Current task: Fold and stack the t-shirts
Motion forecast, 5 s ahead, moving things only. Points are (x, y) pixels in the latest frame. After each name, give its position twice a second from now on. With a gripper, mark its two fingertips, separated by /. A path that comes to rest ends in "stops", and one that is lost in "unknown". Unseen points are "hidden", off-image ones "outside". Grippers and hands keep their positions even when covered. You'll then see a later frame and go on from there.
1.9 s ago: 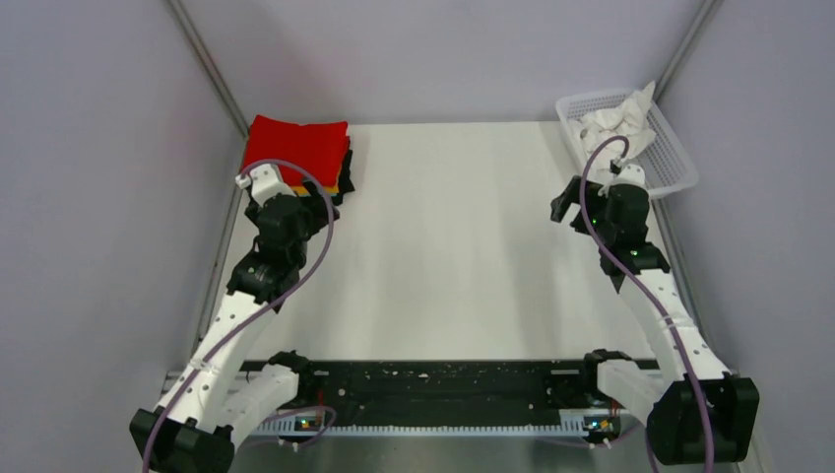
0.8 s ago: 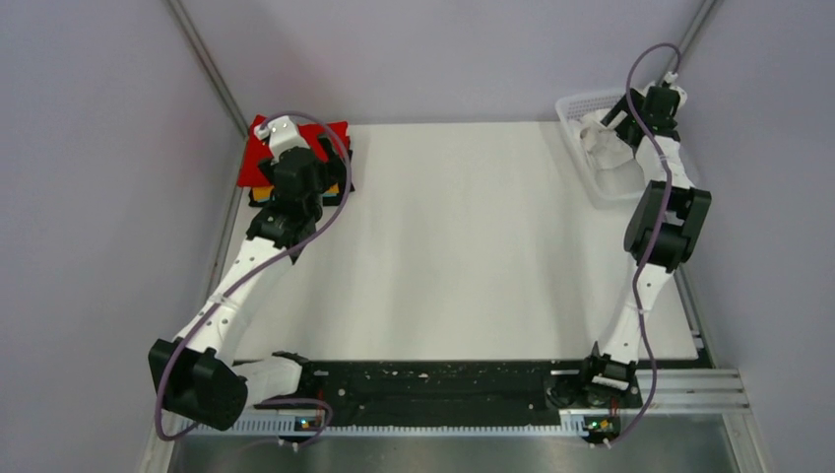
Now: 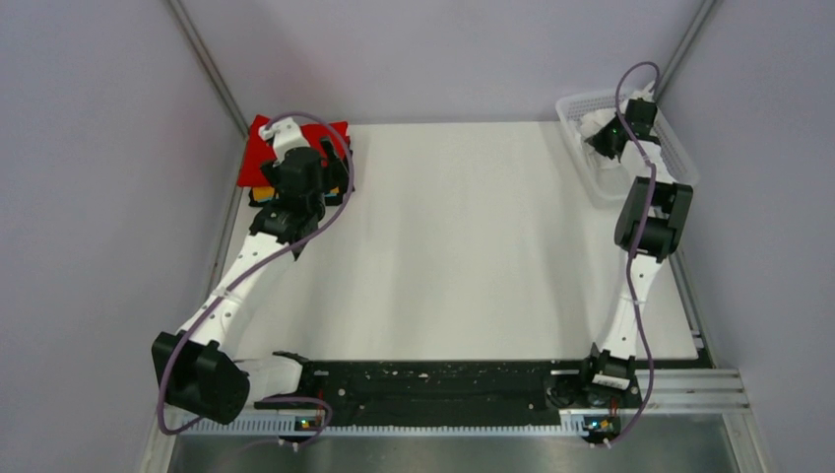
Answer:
white t-shirt: (616, 129) (588, 105) (433, 137) (441, 231) (443, 230) (450, 229) (450, 229) (450, 229) (450, 229) (448, 232) (443, 173)
robot's left gripper: (297, 178)/(334, 162) (290, 193)/(328, 177) (282, 211)/(318, 193) (288, 224)/(324, 206) (303, 244)/(333, 222) (344, 259)/(366, 242) (365, 255)/(365, 255) (362, 253)/(362, 253) (355, 257)/(355, 257) (347, 257)/(347, 257) (323, 184)/(323, 184)
robot's right gripper: (586, 142)/(586, 143) (579, 41)/(580, 42) (462, 22)/(462, 22) (515, 167)/(520, 170) (487, 193)/(524, 191) (390, 245)/(416, 226) (380, 246)/(405, 226) (388, 233)/(410, 219) (406, 218)/(420, 212) (425, 204)/(425, 204) (529, 119)/(530, 119)

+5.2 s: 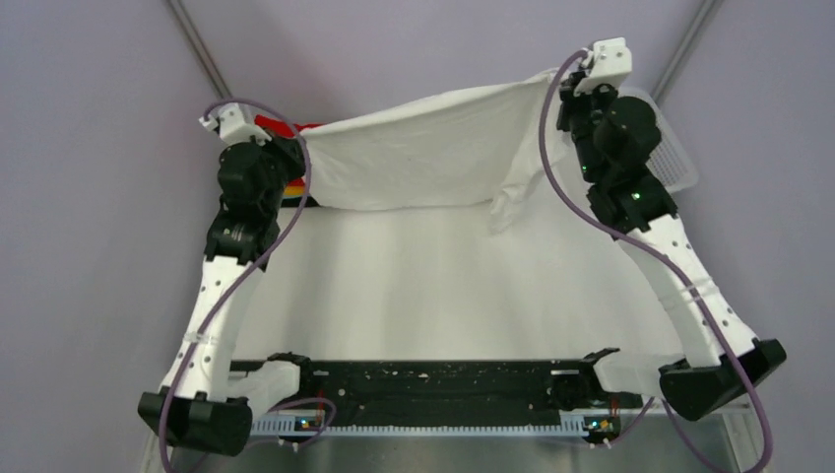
white t-shirt: (441, 150) (444, 148) (459, 203) (455, 240) (463, 259) (463, 259) (461, 269) (461, 269) (461, 269) (461, 268) (461, 261)
robot's left gripper: (300, 140)/(300, 140) (231, 101)/(231, 101) (268, 83)/(268, 83) (338, 194)/(363, 184) (351, 196)/(381, 183) (382, 238)/(411, 225) (353, 258)/(383, 243) stops
robot's right gripper: (569, 78)/(569, 78) (666, 60)/(667, 60) (646, 50)/(647, 50) (517, 158)/(537, 151) (501, 168)/(538, 164) (508, 188)/(543, 185) (509, 188)/(542, 175) (492, 186)/(510, 172) (486, 188)/(497, 179) (491, 184)/(492, 183) (503, 165)/(505, 164)

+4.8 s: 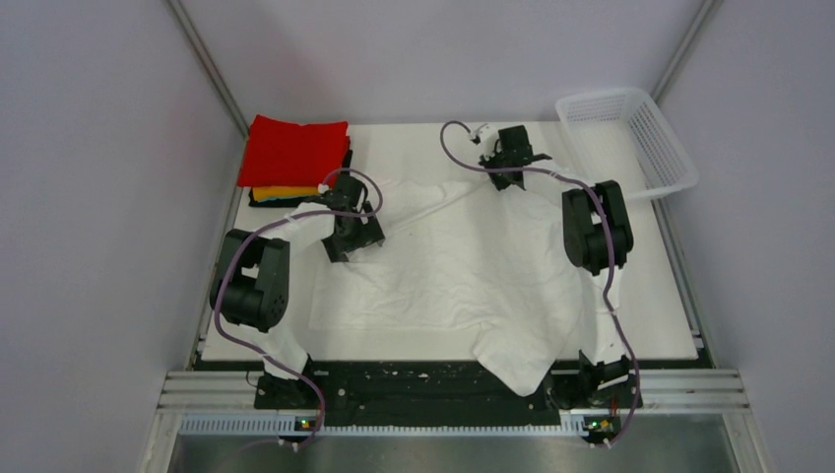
white t-shirt: (461, 267) (462, 255) (462, 253) (462, 253) (462, 253) (462, 251) (462, 250) (462, 248) (463, 244) (466, 237) (466, 236)
robot's left gripper: (347, 259)/(378, 245) (344, 260)/(375, 245) (346, 257)/(377, 243) (361, 205)/(393, 192) (378, 191)/(406, 178) (374, 182)/(401, 167) (376, 174)/(401, 156) (377, 173)/(402, 155) (378, 171)/(402, 152) (383, 156)/(403, 136) (377, 143)/(401, 124)
robot's right gripper: (494, 180)/(495, 180) (530, 138)/(537, 135) (511, 152)/(542, 142) (495, 184)/(528, 181) (516, 213)/(550, 216) (534, 220)/(569, 225) (525, 179)/(559, 184) (493, 152)/(522, 158) (490, 140)/(519, 148) (501, 132)/(529, 141) (501, 136)/(532, 138)

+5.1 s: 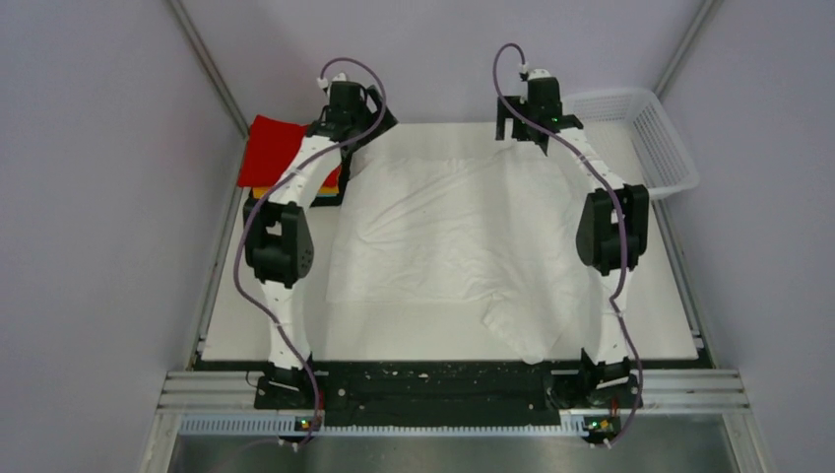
robot's left gripper: (369, 140)/(396, 121) (320, 282)/(350, 259) (313, 318)/(333, 294) (323, 307)/(333, 295) (331, 295)/(331, 295) (332, 294)/(332, 294) (335, 294)/(335, 294) (337, 294)/(337, 294) (329, 309)/(329, 309) (336, 293)/(336, 293) (337, 262)/(337, 262)
robot's right gripper: (497, 133)/(531, 131) (518, 205)/(555, 207) (518, 201)/(555, 204) (520, 201)/(557, 204) (525, 213)/(563, 218) (509, 306)/(544, 304) (523, 355)/(542, 355) (533, 357)/(533, 357) (545, 363)/(546, 363) (532, 313)/(533, 313) (529, 243)/(529, 243)

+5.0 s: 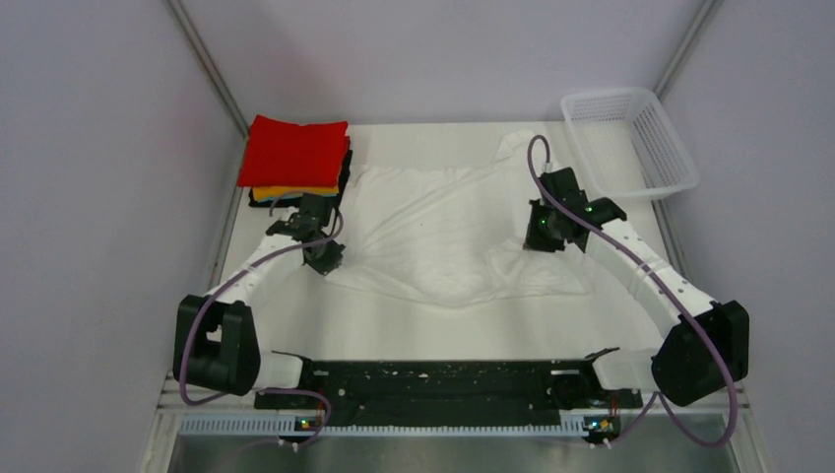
white t-shirt: (463, 227) (463, 221) (463, 217) (463, 217) (463, 217) (463, 220) (460, 241) (458, 276) stops
robot's left gripper: (337, 264)/(337, 264) (334, 248)/(334, 248) (333, 246)/(333, 246) (334, 242)/(335, 241) (323, 244)/(345, 220) (363, 248)/(387, 227) (360, 275)/(384, 255) (350, 315)/(373, 292) (332, 291)/(358, 265) (314, 240)/(341, 217) (319, 214)/(339, 199)
robot's right gripper: (528, 245)/(528, 246) (537, 225)/(537, 225) (543, 211)/(544, 211) (547, 210)/(548, 210) (532, 201)/(569, 208) (512, 231)/(545, 240) (517, 273)/(549, 286) (523, 310)/(555, 330) (527, 244)/(562, 260) (519, 196)/(554, 206) (518, 200)/(554, 208)

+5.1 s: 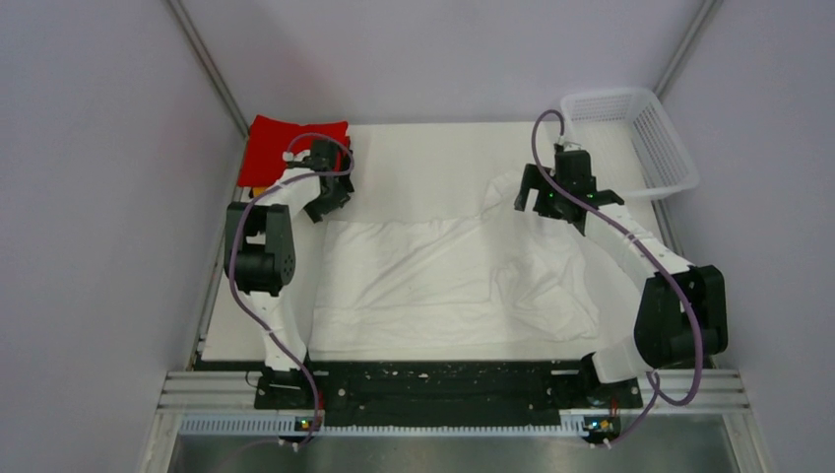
white t-shirt: (458, 281) (458, 281) (458, 281) (458, 281) (458, 281) (458, 280) (458, 280) (458, 282) (454, 293) (454, 302) (454, 304)
robot's left gripper: (321, 219)/(339, 207) (323, 229)/(333, 221) (329, 228)/(329, 228) (329, 231)/(329, 231) (330, 232)/(330, 232) (332, 231)/(332, 231) (332, 230)/(332, 230) (332, 232)/(332, 232) (328, 257)/(328, 257) (319, 265)/(319, 265) (312, 277)/(322, 269)
robot's right gripper: (518, 202)/(553, 209) (516, 205)/(552, 212) (514, 205)/(547, 211) (493, 171)/(520, 173) (492, 176)/(511, 176) (493, 168)/(510, 170) (503, 174)/(503, 174) (523, 185)/(524, 185) (543, 229)/(544, 229) (559, 258)/(560, 258) (556, 297)/(560, 298)

